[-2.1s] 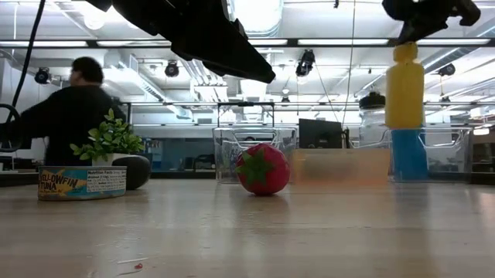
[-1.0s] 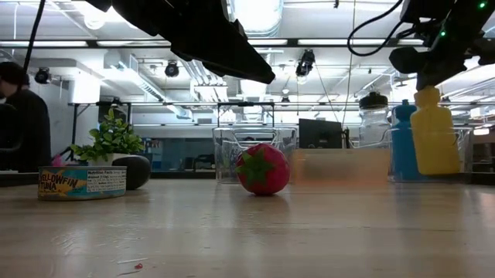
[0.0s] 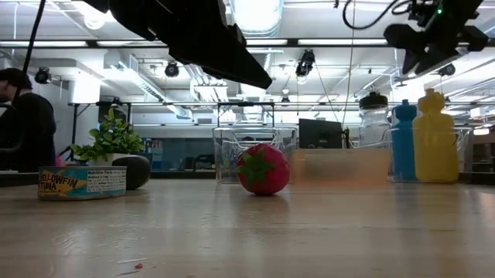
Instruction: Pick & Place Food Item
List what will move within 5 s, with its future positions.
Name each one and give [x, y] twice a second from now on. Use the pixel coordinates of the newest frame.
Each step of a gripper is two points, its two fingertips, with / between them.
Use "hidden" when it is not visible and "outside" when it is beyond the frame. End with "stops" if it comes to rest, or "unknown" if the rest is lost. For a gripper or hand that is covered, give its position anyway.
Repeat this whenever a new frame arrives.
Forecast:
red toy strawberry: [263, 169] [263, 169] [263, 169] [266, 169] [279, 169] [293, 168] [310, 168] [317, 168] stops
robot's left gripper: [269, 84]/[264, 79] [236, 127]/[233, 127] [222, 144]/[222, 145] [235, 149]/[237, 150] [246, 164]/[249, 167] [258, 161]/[262, 164] [279, 161]/[284, 164] [289, 157]/[295, 160] [277, 133]/[281, 134] [259, 84]/[262, 80] [246, 67]/[249, 60]
robot's right gripper: [405, 74]/[415, 74] [364, 60]/[369, 61] [354, 82]/[356, 83] [348, 86]/[349, 86] [345, 84]/[346, 84] [345, 83]/[346, 84] [343, 82]/[344, 82] [341, 80]/[342, 81] [340, 80]/[341, 80] [342, 81]/[343, 82] [336, 75]/[336, 76]

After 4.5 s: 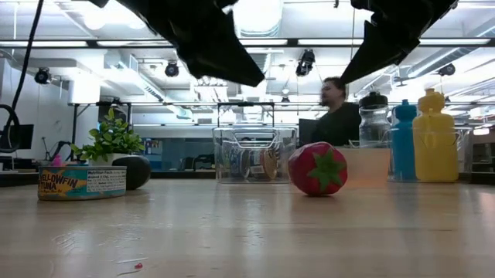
robot's left gripper: [259, 84]/[262, 80] [246, 67]/[249, 60] stops
robot's right gripper: [342, 81]/[343, 82] [336, 75]/[336, 76] [324, 89]/[324, 90] [316, 92]/[316, 93] [315, 91]/[316, 93] [316, 92]/[317, 93] [321, 94]/[320, 96] [320, 93]/[318, 95] [322, 92]/[318, 97] [331, 96]/[320, 103] [330, 101]/[317, 106]

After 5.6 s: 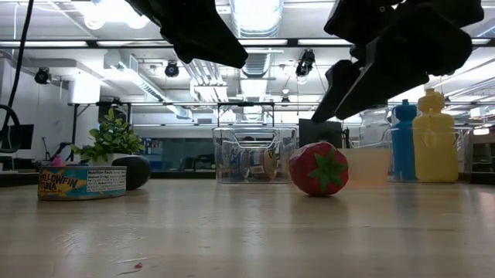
red toy strawberry: [319, 169] [319, 169] [319, 169] [319, 169] [318, 167] [314, 149] [308, 106] [314, 97] [329, 135] [334, 155] [331, 168]
robot's right gripper: [335, 116]/[314, 122] [321, 126]/[303, 134] [321, 139]/[303, 144] [316, 177]/[295, 174] [310, 178]/[297, 177] [306, 158]/[294, 160] [295, 105]/[292, 110] [297, 96]/[308, 101] [314, 138]/[327, 139] [318, 148]/[333, 149] [316, 148]/[335, 149]

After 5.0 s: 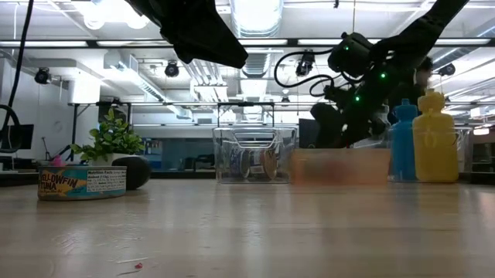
teal tuna can: [82, 183] [82, 183] [82, 183] [82, 183] [82, 183] [82, 183] [82, 183] [98, 184] [120, 185] [182, 185] [243, 185]
robot's left gripper: [244, 64]/[246, 58] [244, 64]/[246, 58] [244, 64]/[246, 58] [244, 65]/[246, 59] [189, 112]/[188, 111] [152, 131]/[150, 128] [92, 159]/[91, 159] [86, 168]/[86, 168] [125, 171]/[125, 171] [185, 174]/[185, 174] [247, 176]/[247, 176]
robot's right gripper: [316, 148]/[335, 149] [313, 127]/[332, 130] [311, 86]/[323, 95] [310, 74]/[320, 85] [309, 77]/[319, 87] [309, 77]/[319, 87] [308, 75]/[318, 86] [308, 75]/[318, 86] [308, 74]/[318, 85] stops

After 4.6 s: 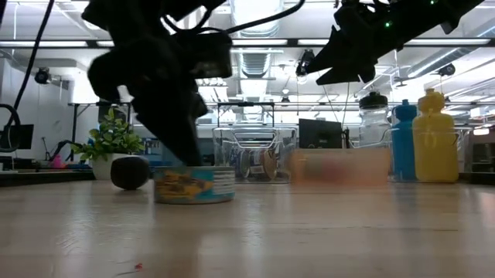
teal tuna can: [194, 185] [252, 185] [255, 185] [255, 185] [255, 185] [255, 185] [255, 185] [254, 185] [251, 185] [240, 179] [224, 160]
robot's left gripper: [198, 174]/[198, 174] [259, 173]/[259, 173] [239, 123]/[239, 123] [226, 147]/[226, 147] [229, 153]/[229, 153] [225, 162]/[225, 162] [226, 165]/[226, 165] [224, 166]/[224, 166] [223, 166]/[223, 166] [219, 167]/[220, 167] [212, 172]/[212, 172]

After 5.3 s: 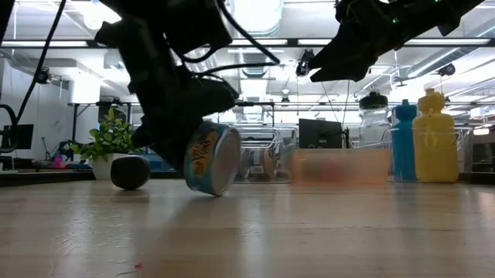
teal tuna can: [212, 159] [207, 161] [203, 161] stops
robot's left gripper: [199, 186]/[199, 186] [194, 191]/[194, 191] [187, 173]/[187, 173] [179, 146]/[179, 146] [177, 112]/[177, 112] [181, 110]/[181, 110] [200, 76]/[200, 76] [199, 80]/[199, 80] [203, 87]/[203, 86] [200, 93]/[200, 93] [215, 99]/[215, 99]

